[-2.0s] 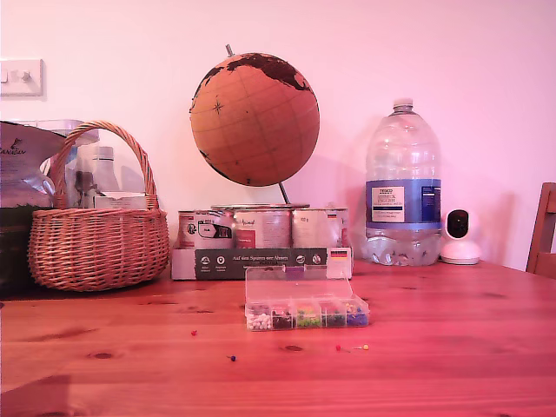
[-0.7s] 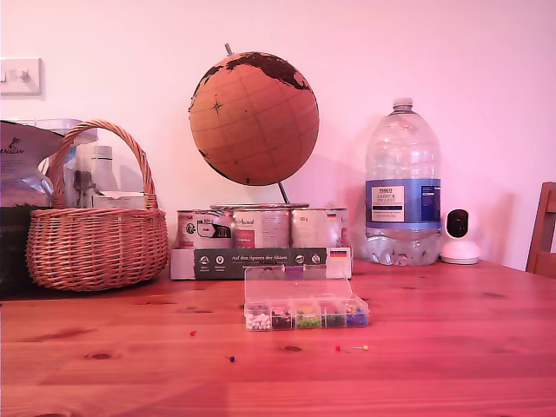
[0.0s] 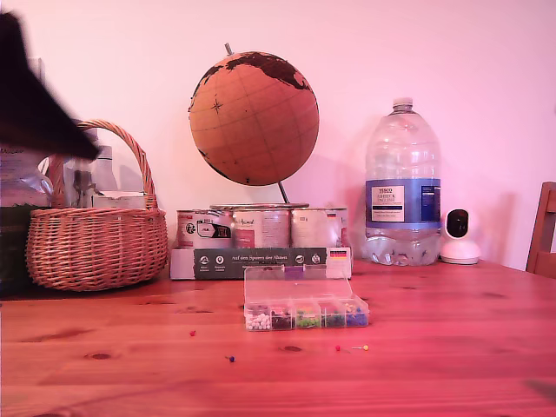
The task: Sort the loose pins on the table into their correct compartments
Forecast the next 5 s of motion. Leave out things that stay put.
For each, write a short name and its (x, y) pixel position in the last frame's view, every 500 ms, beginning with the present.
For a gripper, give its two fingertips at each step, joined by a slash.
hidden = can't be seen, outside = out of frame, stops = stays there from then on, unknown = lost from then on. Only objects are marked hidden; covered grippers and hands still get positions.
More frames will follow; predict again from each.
robot's left gripper: (92, 161)/(92, 161) (162, 150)/(162, 150) (184, 188)/(184, 188) (200, 230)/(201, 230) (202, 239)/(203, 239) (183, 267)/(192, 266) (180, 310)/(194, 309) (189, 318)/(202, 317) (190, 329)/(204, 328) (178, 335)/(192, 334) (186, 335)/(199, 334)
robot's right gripper: outside (529, 179)/(530, 180) (485, 179)/(486, 179) (479, 255)/(480, 255) (460, 239)/(461, 239) (456, 236)/(457, 236) (451, 232)/(452, 232) (448, 229)/(448, 229) stops

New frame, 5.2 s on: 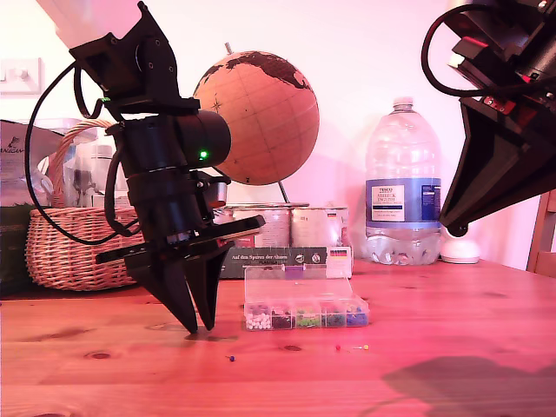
robot's left gripper: (194, 333)/(208, 331) (206, 307)/(219, 305) (194, 318)/(194, 318) (221, 287)/(221, 286) (244, 174)/(244, 174) (204, 192)/(204, 192) (219, 200)/(213, 201) (228, 255)/(217, 257) (243, 308)/(232, 311) (253, 315)/(243, 318) (249, 335)/(239, 339)
robot's right gripper: (444, 226)/(445, 226) (444, 220)/(444, 220) (444, 217)/(444, 218) (444, 217)/(444, 218) (443, 216)/(443, 216) (442, 216)/(443, 216) (442, 216)/(443, 216) (442, 216)/(443, 216) (441, 215)/(442, 215) (439, 213)/(440, 213) (438, 212)/(439, 212)

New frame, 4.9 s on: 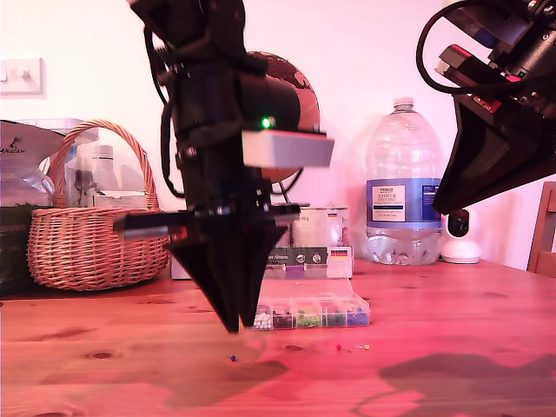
blue round-headed pin: (232, 358) (232, 358) (232, 358) (232, 358) (232, 358) (232, 358) hidden hidden (214, 351) stops
robot's left gripper: (249, 329)/(238, 332) (246, 347)/(235, 351) (248, 351)/(237, 355) (243, 348)/(233, 352) (246, 349)/(236, 353) (242, 351)/(231, 354) (238, 362)/(227, 366) (248, 359)/(237, 364) (253, 355)/(242, 360) (235, 357)/(219, 363) (217, 353)/(202, 359)

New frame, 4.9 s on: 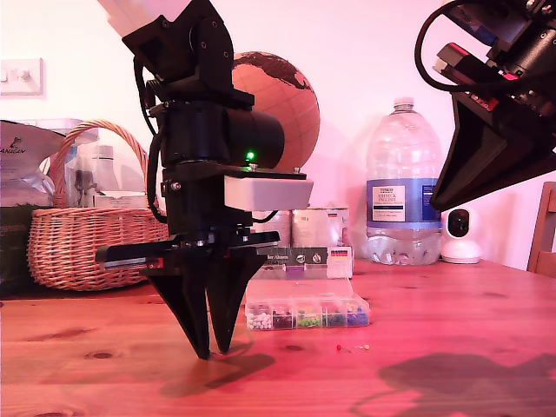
robot's left gripper: (217, 353)/(202, 359) (216, 353)/(200, 359) (208, 352)/(192, 358) (211, 352)/(196, 358) (216, 353)/(201, 359) (220, 354)/(207, 359) (214, 356)/(208, 358) (208, 357)/(207, 357) (209, 356)/(208, 356) (210, 353)/(209, 354) (225, 328)/(224, 328)
robot's right gripper: (435, 208)/(436, 208) (435, 208)/(436, 208) (435, 208)/(436, 208) (435, 208)/(436, 208) (435, 208)/(436, 208) (435, 208)/(436, 208) (435, 208)/(436, 208) (435, 208)/(436, 208) (434, 208)/(435, 208) (434, 208)/(435, 208) (449, 209)/(450, 210)

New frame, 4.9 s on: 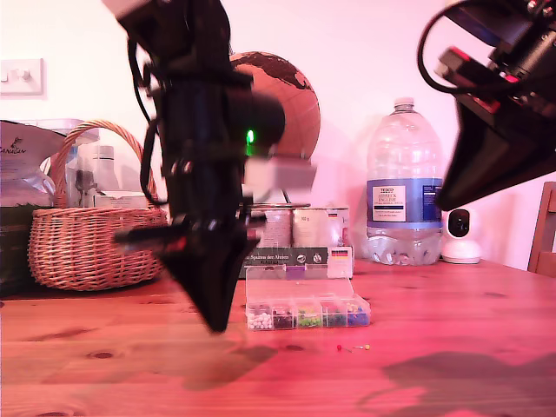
robot's left gripper: (218, 339)/(217, 340) (274, 308)/(274, 308) (279, 283)/(279, 283) (265, 269)/(265, 270) (263, 271)/(263, 271) (264, 272)/(264, 272) (265, 289)/(265, 289) (264, 289)/(264, 289) (264, 287)/(264, 290) (256, 295)/(256, 295) (259, 192)/(259, 192)
robot's right gripper: (440, 208)/(441, 209) (480, 212)/(481, 213) (482, 214)/(482, 214) (481, 213)/(482, 213) (481, 213)/(481, 213) (481, 213)/(482, 213) (482, 213)/(483, 213) (482, 213)/(483, 213) (482, 213)/(483, 213) (477, 208)/(478, 208) (460, 204)/(461, 204)

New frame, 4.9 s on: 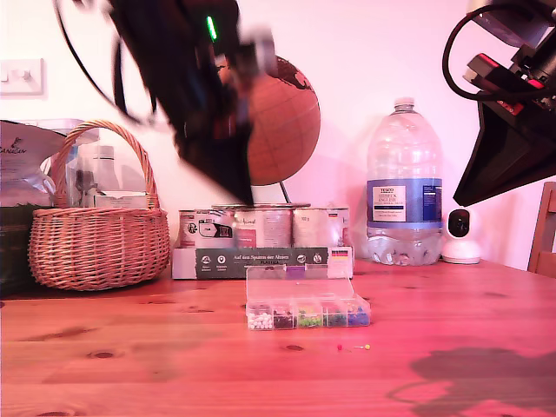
robot's left gripper: (251, 217)/(251, 217) (270, 101)/(270, 101) (238, 132)/(238, 132) (220, 213)/(220, 213) (222, 225)/(222, 225) (236, 305)/(237, 305) (261, 300)/(261, 300) (275, 305)/(275, 305) stops
robot's right gripper: (461, 204)/(461, 204) (467, 207)/(468, 207) (500, 237)/(501, 237) (448, 214)/(449, 214) (414, 273)/(415, 273) (383, 265)/(384, 265) (375, 272)/(375, 270) (366, 309)/(366, 305) (359, 316)/(360, 311) (370, 344)/(370, 339) (371, 340)/(371, 335)

